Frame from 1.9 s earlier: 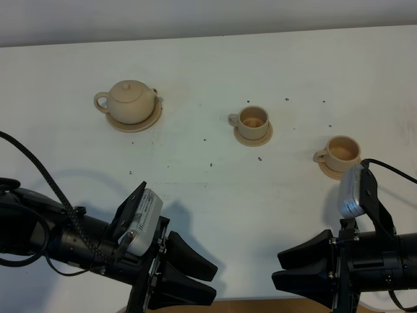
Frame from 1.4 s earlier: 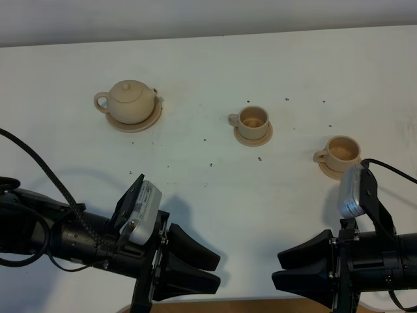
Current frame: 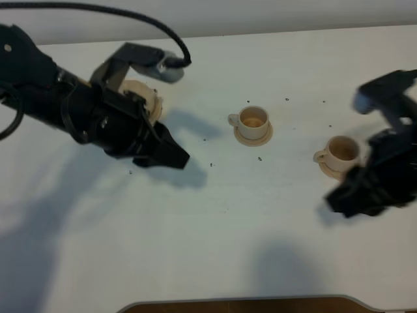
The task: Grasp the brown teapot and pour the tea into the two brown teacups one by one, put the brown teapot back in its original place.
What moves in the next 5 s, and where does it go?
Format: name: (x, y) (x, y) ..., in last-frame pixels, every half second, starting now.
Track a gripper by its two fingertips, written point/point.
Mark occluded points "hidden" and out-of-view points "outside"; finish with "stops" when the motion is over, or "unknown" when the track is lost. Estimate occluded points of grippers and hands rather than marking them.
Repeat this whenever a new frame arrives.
left gripper: (184, 166)/(188, 156) (182, 139)/(186, 129) (181, 131)/(185, 120) (185, 130)/(188, 118) (186, 125)/(190, 114) (174, 112)/(181, 103) (141, 113)/(149, 106) (109, 115)/(116, 108) (89, 118)/(97, 112) (93, 124)/(101, 118) (96, 131)/(104, 125)

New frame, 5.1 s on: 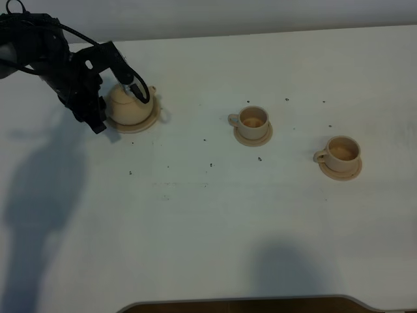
left gripper: (97, 132)/(104, 127) (94, 132)/(102, 127) (90, 133)/(101, 126) (75, 140)/(93, 124) (73, 132)/(91, 118) (86, 127)/(104, 114) (99, 123)/(116, 110) (103, 125)/(120, 113) (103, 127)/(121, 115) (100, 123)/(119, 111) (101, 122)/(120, 111)

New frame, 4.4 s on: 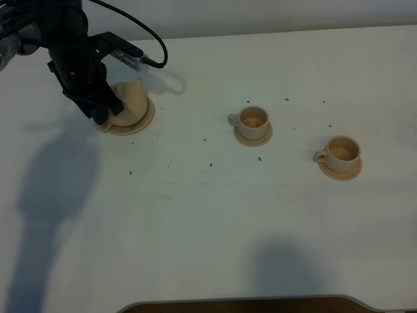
brown teapot: (123, 104) (123, 104) (124, 104) (125, 95) (153, 82) (212, 80) (269, 86) (296, 97) (302, 107) (309, 118) (311, 118)
left gripper: (100, 123)/(119, 112) (101, 122)/(120, 111) (101, 122)/(119, 111) (101, 111)/(117, 102) (127, 98)/(138, 92) (183, 102)/(191, 94) (235, 114)/(244, 100) (259, 124)/(268, 107) (266, 129)/(274, 113) (274, 134)/(280, 119) (279, 124)/(286, 109)

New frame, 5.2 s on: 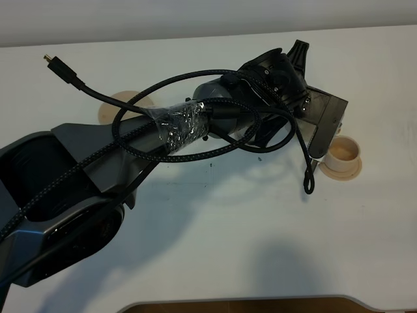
brown teapot: (311, 117) (321, 115) (324, 113) (321, 110) (323, 109) (326, 108) (327, 107) (329, 107) (329, 107) (331, 106) (332, 104)
left gripper: (280, 119)/(287, 106) (292, 111)/(300, 98) (296, 106)/(306, 93) (296, 101)/(306, 89) (299, 98)/(309, 86) (303, 95)/(314, 84) (304, 94)/(315, 83) (307, 92)/(319, 82) (308, 91)/(319, 81) (311, 89)/(322, 79) (313, 87)/(324, 77)

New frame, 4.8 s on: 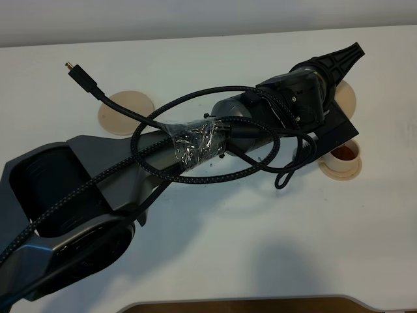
brown teapot: (331, 105) (333, 104) (332, 106) (331, 108) (332, 106) (335, 103) (325, 133) (319, 153) (294, 144) (241, 104) (197, 116)
left gripper: (312, 88)/(323, 78) (315, 86)/(326, 76) (312, 89)/(323, 79) (310, 92)/(321, 82) (308, 94)/(319, 83) (303, 106)/(311, 93) (286, 151)/(292, 135) (280, 169)/(288, 156) (256, 159)/(267, 148) (206, 119)/(218, 109) (166, 130)/(178, 120)

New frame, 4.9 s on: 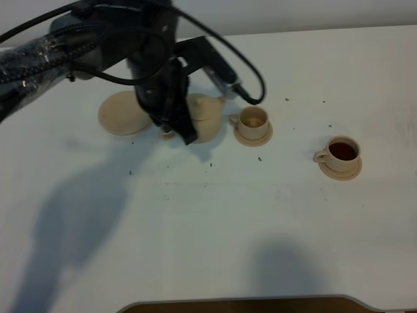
brown teapot: (197, 118) (197, 107) (200, 98) (209, 94) (218, 90) (224, 88) (225, 89) (226, 85) (232, 80) (235, 78) (238, 77)
left gripper: (166, 132)/(179, 122) (165, 124)/(175, 112) (167, 115)/(175, 101) (178, 106)/(186, 92) (188, 96)/(197, 83) (196, 88)/(205, 75) (199, 81)/(209, 69) (203, 74)/(213, 62) (210, 67)/(220, 56) (215, 63)/(225, 53) (218, 62)/(229, 52)

